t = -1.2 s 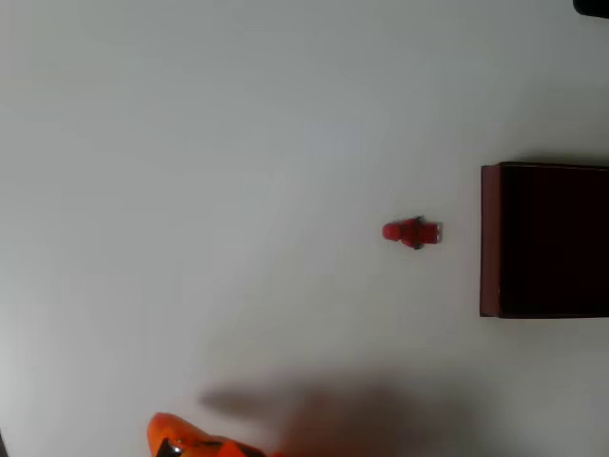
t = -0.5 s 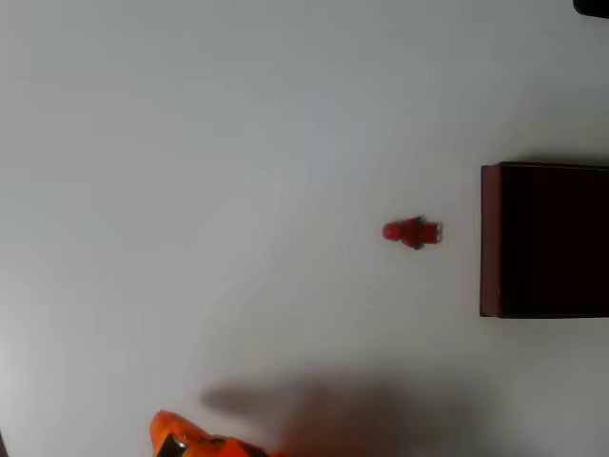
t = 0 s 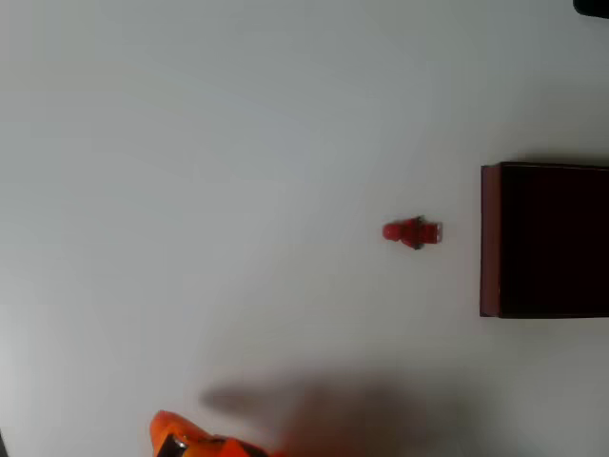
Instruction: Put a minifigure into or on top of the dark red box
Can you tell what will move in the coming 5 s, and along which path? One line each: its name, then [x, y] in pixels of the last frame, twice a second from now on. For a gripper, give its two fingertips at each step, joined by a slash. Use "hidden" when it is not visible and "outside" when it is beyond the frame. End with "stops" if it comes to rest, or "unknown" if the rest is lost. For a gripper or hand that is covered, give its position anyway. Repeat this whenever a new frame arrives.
orange gripper: [162, 413]/[169, 425] [173, 383]/[193, 416] [190, 325]/[217, 387] [262, 249]/[277, 311] [329, 211]/[341, 270] [376, 192]/[386, 251] [411, 193]/[415, 249] [419, 197]/[421, 251] [421, 197]/[421, 249] [421, 203]/[421, 247] [421, 213]/[421, 246]

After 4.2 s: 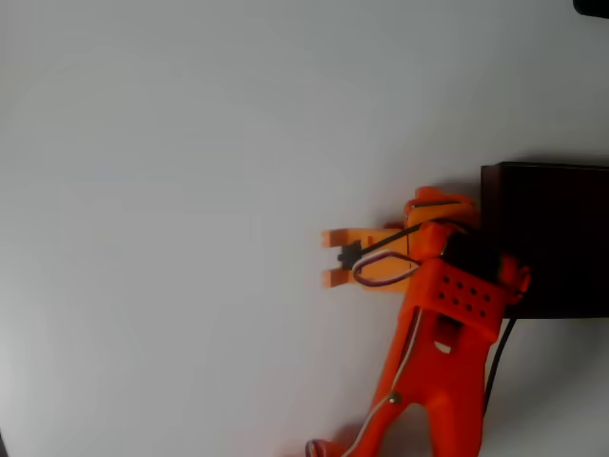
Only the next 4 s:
red minifigure: [412, 232] hidden hidden hidden hidden hidden [533, 251] stops
orange gripper: [422, 197]/[421, 248] [421, 207]/[421, 246] [421, 217]/[421, 245] [463, 228]/[458, 250] [533, 241]/[520, 260] [455, 233]/[448, 265] [340, 220]/[344, 270] [253, 275]/[261, 317] [186, 375]/[194, 392]

